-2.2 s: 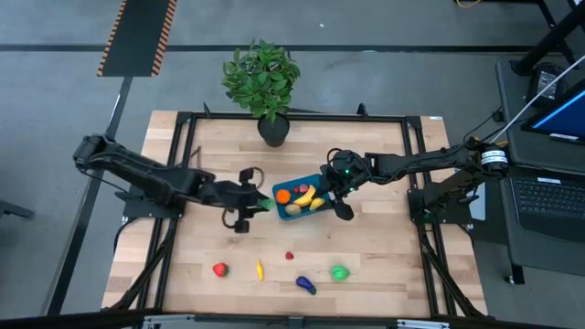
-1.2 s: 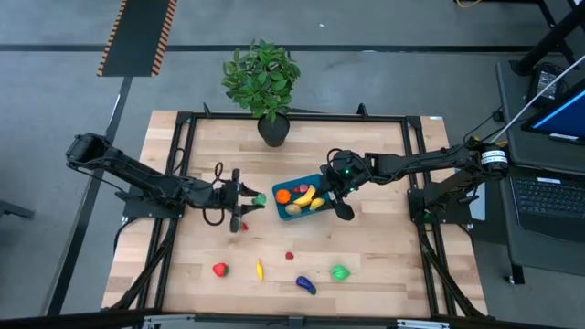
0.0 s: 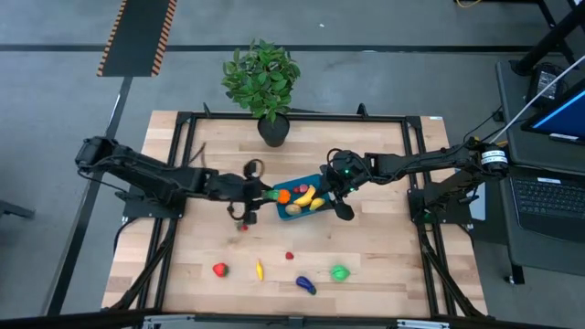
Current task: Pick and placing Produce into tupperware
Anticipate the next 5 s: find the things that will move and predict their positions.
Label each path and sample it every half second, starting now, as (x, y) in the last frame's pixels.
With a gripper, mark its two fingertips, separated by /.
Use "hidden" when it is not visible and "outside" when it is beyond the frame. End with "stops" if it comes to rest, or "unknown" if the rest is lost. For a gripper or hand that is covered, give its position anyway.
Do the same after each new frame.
green cucumber: (271, 195) (284, 198) (283, 204) stops
robot's left gripper: (275, 191)/(275, 199) (284, 195)/(282, 203) (283, 196)/(278, 202) (286, 196)/(280, 202) (286, 197)/(280, 202) (286, 197)/(280, 202) (286, 202)/(280, 206) (289, 201)/(281, 207) (290, 192)/(284, 197) (288, 185)/(285, 191) (276, 196)/(275, 202)
robot's right gripper: (316, 210)/(313, 200) (319, 212)/(316, 201) (319, 209)/(315, 198) (321, 194)/(317, 184) (337, 192)/(332, 180) (339, 193)/(334, 181) (339, 193)/(334, 181) (340, 194)/(334, 182) (340, 194)/(335, 182) (340, 194)/(335, 182) (342, 207)/(335, 196)

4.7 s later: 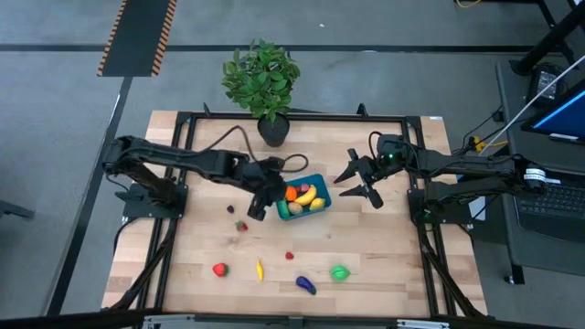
robot's left gripper: (285, 192)/(282, 199) (264, 198)/(263, 203) (233, 201)/(233, 205) (230, 205)/(230, 208) (230, 206)/(230, 207) (224, 199)/(226, 207) (224, 201)/(226, 213) (228, 202)/(229, 213) (231, 204)/(232, 214) stops
robot's right gripper: (340, 196)/(334, 184) (342, 215)/(335, 204) (337, 213)/(332, 202) stops

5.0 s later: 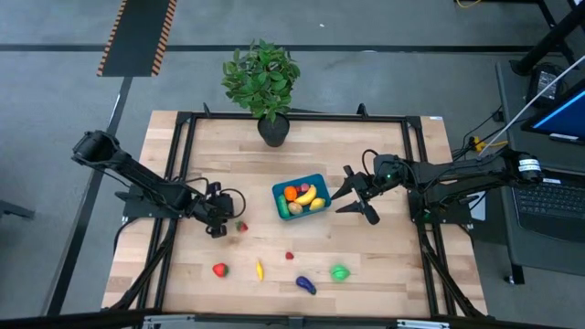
dark blackberry: hidden hidden (236, 203) (241, 204) (241, 210) (251, 206) (263, 198) (270, 193) hidden hidden hidden
robot's left gripper: (233, 207)/(234, 214) (233, 208)/(233, 213) (237, 202)/(238, 207) (244, 197)/(245, 203) (245, 210)/(244, 216) (254, 202)/(254, 208) (266, 192)/(267, 198) (278, 190)/(279, 195) stops

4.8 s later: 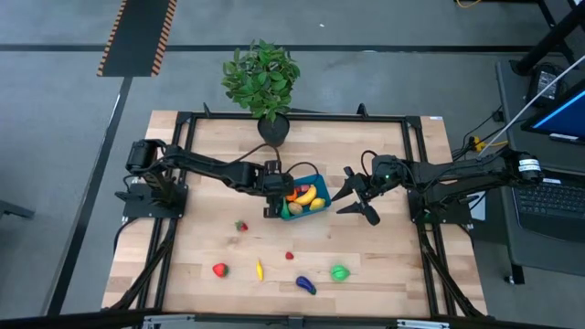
robot's left gripper: (284, 188)/(283, 193) (282, 188)/(281, 193) (281, 187)/(280, 196) (286, 190)/(285, 198) (279, 194)/(279, 202) (259, 202)/(260, 208) (253, 198)/(254, 203) (247, 197)/(248, 201) (243, 200)/(244, 202) (244, 231)/(244, 231) (236, 230)/(235, 232)
robot's right gripper: (337, 213)/(332, 201) (337, 213)/(332, 201) (337, 211)/(332, 200) (337, 211)/(333, 200) (338, 212)/(333, 201) (334, 204)/(332, 192) (337, 209)/(334, 192) (348, 233)/(345, 214) (345, 255)/(344, 235) (337, 264)/(338, 245) (340, 272)/(342, 253)

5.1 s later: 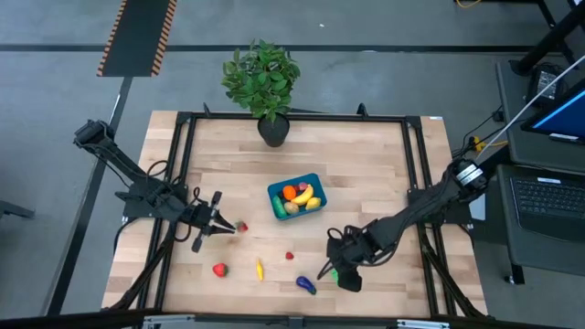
round green cabbage: (340, 272) hidden hidden hidden hidden hidden hidden hidden (369, 199) (370, 189) (367, 191)
robot's right gripper: (340, 274)/(343, 255) (338, 279)/(341, 260) (339, 286)/(340, 266) (340, 285)/(341, 266) (340, 282)/(341, 268) (340, 279)/(341, 266) (345, 253)/(347, 239) (359, 218)/(362, 204) (365, 209)/(366, 196) (362, 195)/(365, 182) (361, 199)/(362, 186)

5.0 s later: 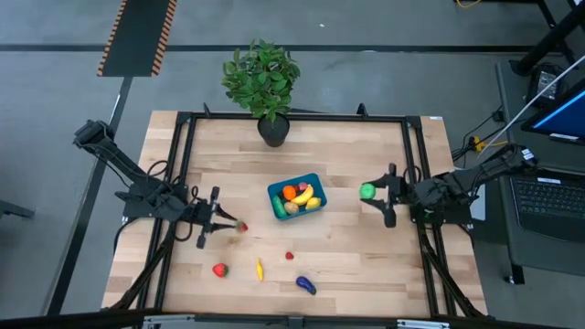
round green cabbage: (367, 191) (359, 192) (350, 193) (335, 190) (322, 187) (310, 184) hidden hidden hidden (308, 187) (307, 186)
robot's left gripper: (238, 221)/(237, 226) (246, 205)/(246, 207) (247, 210)/(246, 211) (245, 215)/(244, 215) stops
robot's right gripper: (361, 199)/(362, 186) (357, 199)/(357, 186) (349, 202)/(347, 188) (333, 200)/(330, 187) (321, 198)/(318, 185) (311, 193)/(309, 182) (309, 193)/(307, 181) (308, 194)/(307, 182) (308, 194)/(306, 181) (307, 197)/(306, 179) (315, 194)/(315, 175)

